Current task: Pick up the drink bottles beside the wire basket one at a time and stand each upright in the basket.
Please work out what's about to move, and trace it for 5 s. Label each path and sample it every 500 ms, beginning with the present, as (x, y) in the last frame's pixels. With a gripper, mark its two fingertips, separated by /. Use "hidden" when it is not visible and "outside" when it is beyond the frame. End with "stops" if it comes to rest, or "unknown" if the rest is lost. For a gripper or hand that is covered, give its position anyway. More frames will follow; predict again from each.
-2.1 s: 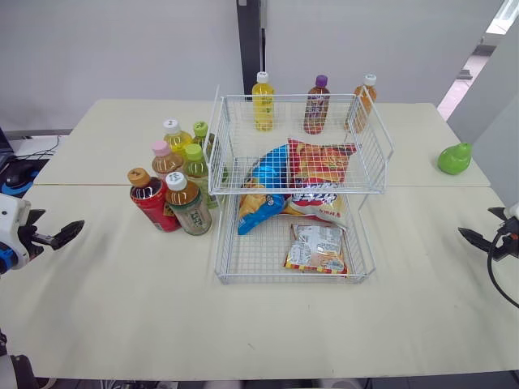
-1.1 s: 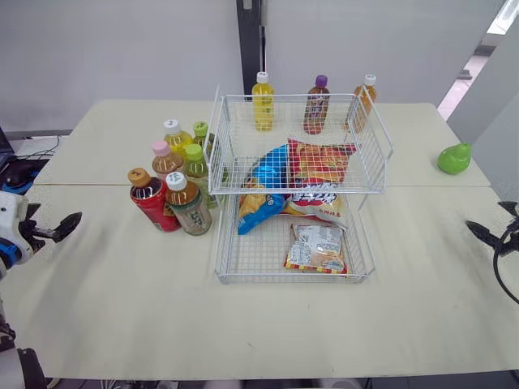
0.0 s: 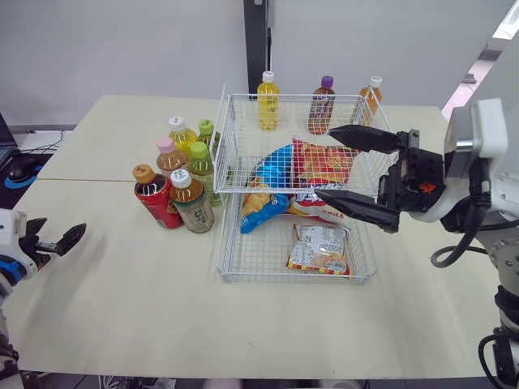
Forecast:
red drink bottle with brown cap: (158, 199) (160, 197) (158, 197) (158, 197) (141, 173) (112, 133) (110, 98) (215, 82) (320, 66) (342, 84) (323, 96)
left gripper: (47, 218)/(86, 224) (61, 198)/(101, 209) (115, 167)/(152, 178) (135, 163)/(168, 173) (122, 131)/(148, 141) (89, 79)/(111, 90) (88, 34)/(106, 46) (210, 20)/(227, 32) (332, 6)/(348, 17) (353, 13)/(374, 25) (332, 0)/(357, 0)
right gripper: (328, 132)/(314, 191) (321, 150)/(310, 209) (319, 151)/(306, 206) (325, 154)/(313, 211) (326, 149)/(313, 206) (326, 141)/(312, 197) (332, 133)/(315, 187) (360, 126)/(333, 175) (388, 120)/(352, 164) (392, 114)/(352, 158) (384, 110)/(345, 156)

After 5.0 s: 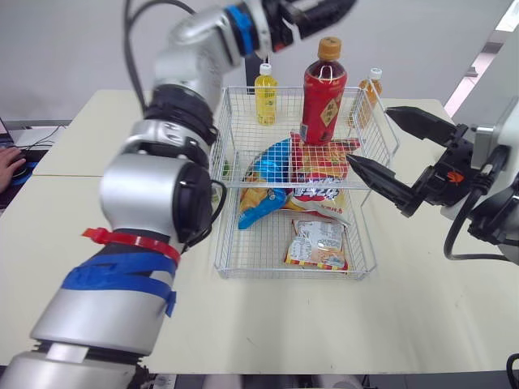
red drink bottle with brown cap: (323, 96) (309, 96) (320, 98) (322, 99) (318, 97) (318, 97) (321, 97) (323, 96) (319, 94) (320, 94) (327, 95)
peach tea bottle with pink cap: hidden (165, 165) (175, 162) (177, 161) (173, 162) (165, 155) (125, 122) (110, 79) (193, 23) (262, 70) (274, 78)
yellow drink bottle with white cap: hidden (174, 140) (184, 139) (188, 139) (183, 139) (184, 138) (185, 138) (185, 137) (180, 135) stops
amber tea bottle with green label and white cap: hidden (182, 199) (191, 196) (194, 195) (190, 196) stops
left gripper: (332, 0)/(357, 0) (109, 0)/(138, 0) (45, 163)/(90, 170) (91, 180)/(130, 185) (145, 134)/(178, 140) (151, 119)/(177, 125) (102, 71)/(128, 80) (63, 33)/(89, 43) outside (256, 1)/(275, 10) (245, 6)/(268, 17)
right gripper: (384, 110)/(345, 156) (338, 113)/(315, 165) (308, 122)/(297, 175) (309, 120)/(299, 175) (321, 115)/(303, 170) (323, 118)/(304, 171) (322, 117)/(304, 170) (324, 113)/(306, 166) (337, 100)/(312, 154) (338, 91)/(309, 144) (353, 75)/(319, 126)

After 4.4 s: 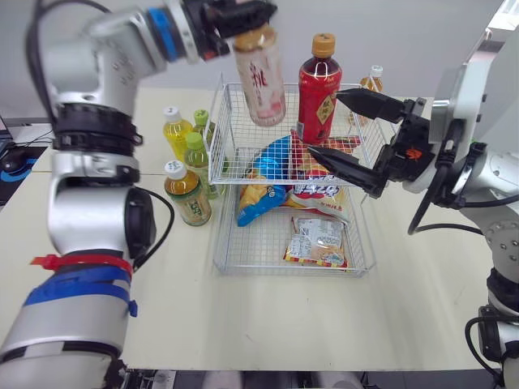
red drink bottle with brown cap: (319, 94) (325, 95) (332, 95) (338, 96) (341, 97) (343, 99) (341, 98) stops
peach tea bottle with pink cap: (259, 69) (272, 76) (284, 84) (297, 92) (300, 93) (302, 95) (300, 94) stops
yellow drink bottle with white cap: (180, 135) (180, 135) (179, 135) (178, 135) (182, 136) (186, 136) (184, 136) (182, 136) (179, 136) (175, 133) (149, 114)
left gripper: (258, 0)/(277, 8) (247, 5)/(269, 16) (236, 10)/(262, 23) (225, 15)/(255, 31) (141, 111)/(176, 118) (57, 207)/(96, 206) (94, 172)/(131, 175) (132, 138)/(166, 144) (162, 110)/(192, 118) (158, 108)/(181, 114) (126, 81)/(146, 87)
right gripper: (335, 94)/(307, 148) (350, 78)/(317, 129) (365, 62)/(328, 111) (379, 46)/(338, 93) (336, 79)/(309, 128) (293, 111)/(279, 163) (306, 101)/(287, 154) (318, 91)/(295, 145) (328, 84)/(302, 138) stops

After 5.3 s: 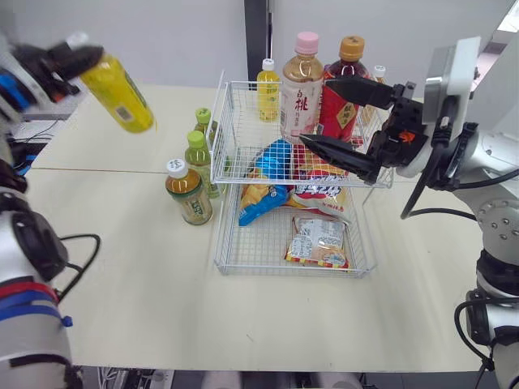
yellow drink bottle with white cap: (114, 86) (168, 57) (215, 39) (239, 65) (257, 85) (253, 86) (256, 87) (262, 89) (261, 90) (257, 89) (257, 89)
left gripper: (79, 42)/(104, 50) (141, 19)/(166, 22) (197, 3)/(221, 5) (228, 15)/(250, 31) (251, 25)/(272, 52) (165, 17)/(196, 39) (72, 116)/(113, 125) (71, 196)/(115, 202) (121, 187)/(162, 197) (165, 156)/(201, 169) (177, 156)/(201, 166)
right gripper: (324, 82)/(298, 136) (331, 62)/(301, 119) (338, 47)/(303, 107) (344, 50)/(307, 109) (348, 53)/(310, 111) (332, 63)/(302, 121) (295, 108)/(281, 167) (269, 139)/(266, 199) (267, 138)/(263, 199) (276, 130)/(266, 191) (281, 126)/(269, 188)

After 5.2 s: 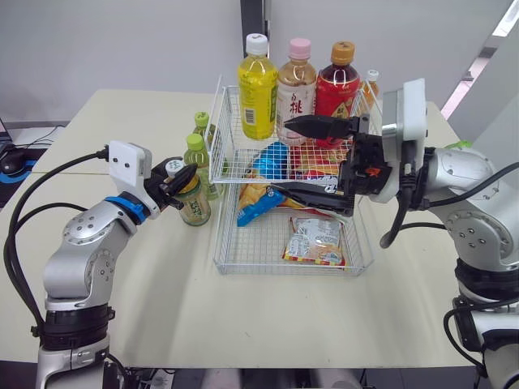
red drink bottle with brown cap: (336, 99) (338, 96) (341, 95) (340, 93) (339, 90) (338, 88) (336, 88) (336, 88) (339, 90) stops
amber tea bottle with green label and white cap: (188, 194) (167, 180) (128, 83) (239, 55) (290, 83) (341, 112) (343, 112) (342, 112) (346, 114) stops
left gripper: (182, 158)/(198, 165) (159, 139)/(178, 148) (109, 3)/(135, 17) (231, 0)/(255, 0) (302, 29)/(319, 38) (373, 58)/(382, 76) (354, 27)/(375, 64) (236, 30)/(261, 54) (192, 93)/(223, 111) (148, 156)/(184, 168) (166, 144)/(195, 152)
right gripper: (283, 123)/(270, 185) (284, 119)/(271, 178) (287, 97)/(272, 157) (311, 84)/(287, 139) (351, 77)/(317, 128) (391, 70)/(346, 116) (389, 73)/(345, 120) (315, 147)/(294, 202) (307, 126)/(287, 180) (298, 106)/(281, 159) (304, 108)/(285, 162)

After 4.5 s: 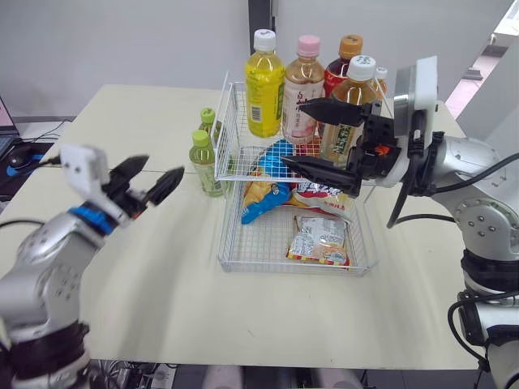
amber tea bottle with green label and white cap: (349, 116) (346, 115) (343, 114) (342, 113) (345, 112) (345, 112) (343, 112) (342, 112) (338, 113) (339, 114) (343, 116)
pale green tea bottle with green cap: (206, 164) (203, 164) (201, 164) (187, 155) (151, 88) (195, 49) (275, 94) (289, 115) (289, 114) (291, 114) (295, 116)
left gripper: (148, 156)/(184, 168) (166, 144)/(195, 152) (185, 132)/(206, 136) (182, 114)/(199, 118) (148, 79)/(165, 88) outside (296, 23)/(308, 38) (304, 48)/(314, 71) (274, 21)/(292, 56) (163, 71)/(192, 93) (127, 167)/(162, 177)
right gripper: (298, 106)/(281, 159) (304, 108)/(285, 162) (311, 109)/(290, 164) (315, 110)/(293, 165) (315, 105)/(293, 159) (327, 92)/(299, 145) (350, 79)/(313, 131) (356, 79)/(317, 132) (352, 83)/(314, 139) (306, 141)/(288, 199) (289, 151)/(279, 208)

